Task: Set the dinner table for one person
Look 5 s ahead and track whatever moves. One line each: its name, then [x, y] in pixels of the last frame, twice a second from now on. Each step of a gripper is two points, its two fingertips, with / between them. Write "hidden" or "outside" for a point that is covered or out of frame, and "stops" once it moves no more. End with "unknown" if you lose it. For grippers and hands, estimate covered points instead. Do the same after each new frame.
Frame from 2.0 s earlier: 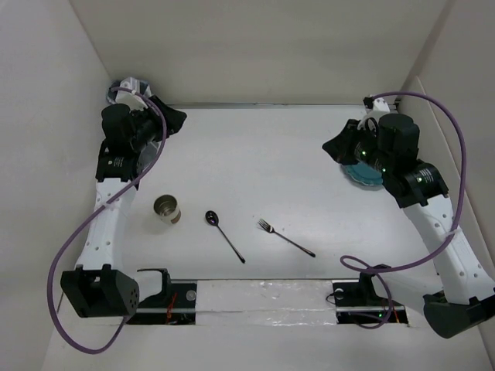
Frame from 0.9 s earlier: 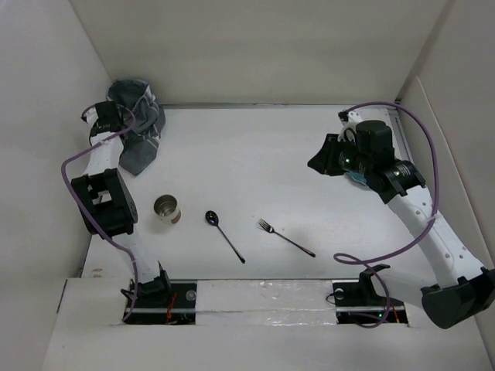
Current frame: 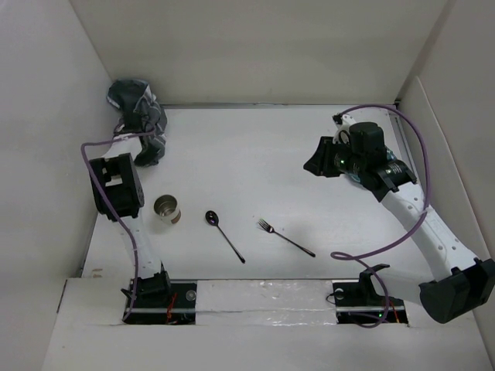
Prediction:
grey striped cloth placemat: [139, 122] [220, 139] [241, 145] [241, 145] [241, 145] [241, 145] [241, 145] [242, 145] [244, 139] [251, 125] [249, 122]
robot's left gripper: [155, 163]/[156, 162] [273, 145]/[278, 143] [256, 156]/[260, 154] [226, 176]/[234, 170] [231, 172]/[237, 168] [235, 172]/[238, 169] [233, 172]/[235, 171] [224, 167]/[226, 167] [207, 111]/[209, 110] [149, 54]/[150, 53] [168, 59]/[169, 57]
robot's right gripper: [304, 165]/[310, 165] [313, 151]/[322, 152] [314, 160]/[314, 160] [304, 164]/[310, 166] [307, 164]/[313, 167] [307, 166]/[314, 170] [308, 162]/[316, 168] [309, 162]/[309, 162] [322, 128]/[322, 128] [358, 65]/[358, 65] [331, 49]/[331, 49]

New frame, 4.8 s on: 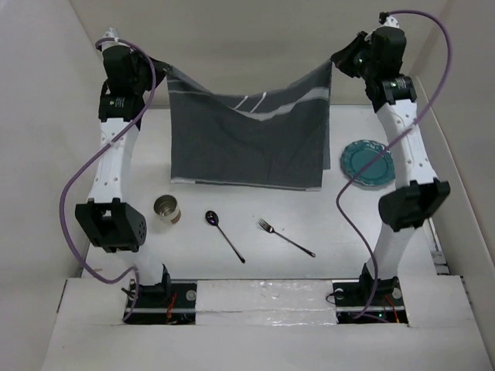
grey striped cloth placemat: [249, 134] [249, 98] [250, 135] [250, 151] [253, 155] stops
teal plate: [369, 162] [369, 162] [369, 162] [369, 162] [369, 162] [369, 162] [369, 162] [366, 156] [365, 148] [306, 121] [260, 140]
robot's left gripper: [163, 64]/[165, 63] [152, 67]/[152, 66] [174, 167]/[175, 166] [174, 179]/[175, 178] [173, 188]/[174, 186] [175, 158]/[180, 153] [216, 152]/[225, 150] [219, 162]/[227, 159] [218, 154]/[227, 152] [215, 131]/[224, 128] [201, 138]/[211, 136]
robot's right gripper: [336, 54]/[336, 54] [349, 51]/[349, 51] [321, 162]/[321, 162] [324, 183]/[324, 183] [329, 191]/[330, 191] [351, 161]/[361, 171] [381, 179]/[384, 193] [366, 173]/[368, 181] [374, 159]/[374, 159] [321, 131]/[321, 131] [267, 150]/[267, 150]

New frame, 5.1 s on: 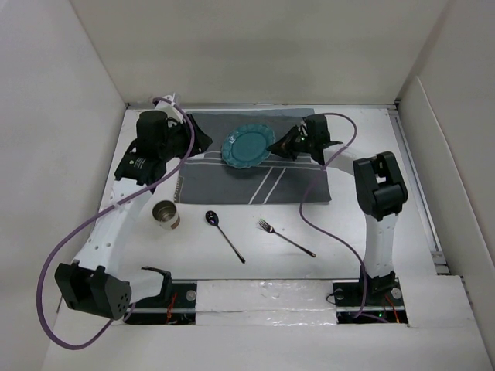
metal cup: [166, 215] [166, 215] [166, 215] [166, 215] [166, 215] [168, 217] [262, 117] [301, 122] [311, 126] stops
robot's left gripper: [200, 141]/[211, 139] [198, 142]/[208, 140] [189, 110]/[191, 110] [171, 96]/[182, 92] [173, 122]/[182, 117] [174, 130]/[185, 125] [183, 130]/[193, 125] [198, 135]/[208, 131] [203, 135]/[214, 131] [204, 131]/[212, 128] [206, 134]/[208, 133]
robot's right gripper: [267, 149]/[267, 149] [271, 155]/[276, 161] [285, 138]/[285, 138] [188, 189]/[201, 185] [174, 206]/[185, 202] [179, 210]/[179, 210] [267, 119]/[267, 119] [314, 122]/[314, 122] [322, 124]/[323, 125] [327, 118]/[327, 118] [299, 209]/[299, 209]

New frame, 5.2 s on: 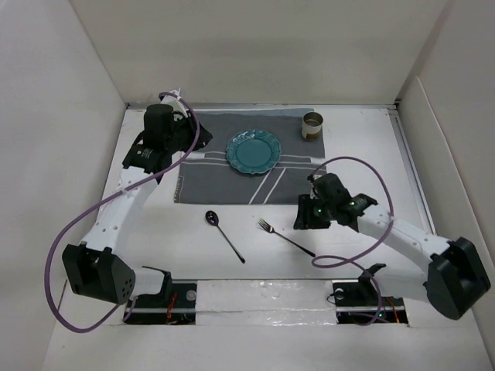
dark metal fork: [286, 237] [285, 238] [278, 232] [248, 191] [217, 159] [214, 160] stops
dark metal spoon: [224, 236] [224, 236] [224, 236] [224, 236] [224, 236] [224, 236] [224, 236] [224, 236] [224, 236] [222, 235] [233, 221]
robot's left gripper: [206, 136]/[211, 135] [206, 136]/[211, 135] [201, 134]/[206, 133] [196, 131]/[200, 129] [195, 163]/[200, 160] [199, 167]/[205, 165] [196, 166]/[203, 163] [193, 141]/[196, 140] [191, 137]/[201, 134] stops
robot's right gripper: [294, 227]/[304, 227] [282, 241]/[291, 237] [278, 238]/[278, 238] [244, 173]/[244, 173] [217, 156]/[217, 156] [214, 157]/[214, 157] [212, 156]/[218, 157] [226, 209]/[231, 206] [225, 234]/[233, 227] [220, 235]/[225, 229] [221, 228]/[221, 228]

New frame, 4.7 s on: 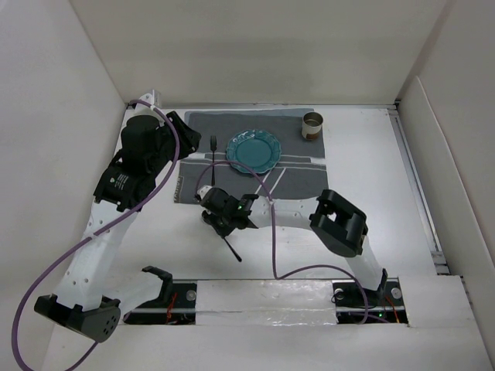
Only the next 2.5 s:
dark metal spoon: [221, 235] [243, 210] [295, 152] [294, 158] stops
robot's left gripper: [190, 137]/[199, 134] [190, 133]/[199, 129] [199, 149]/[208, 146] [205, 152]/[214, 150] [204, 144]/[215, 142] [174, 96]/[193, 89]
robot's right gripper: [219, 232]/[222, 229] [242, 204]/[242, 204] [294, 146]/[294, 146] [295, 155]/[295, 155] [286, 153]/[301, 155] [395, 94]/[411, 98]

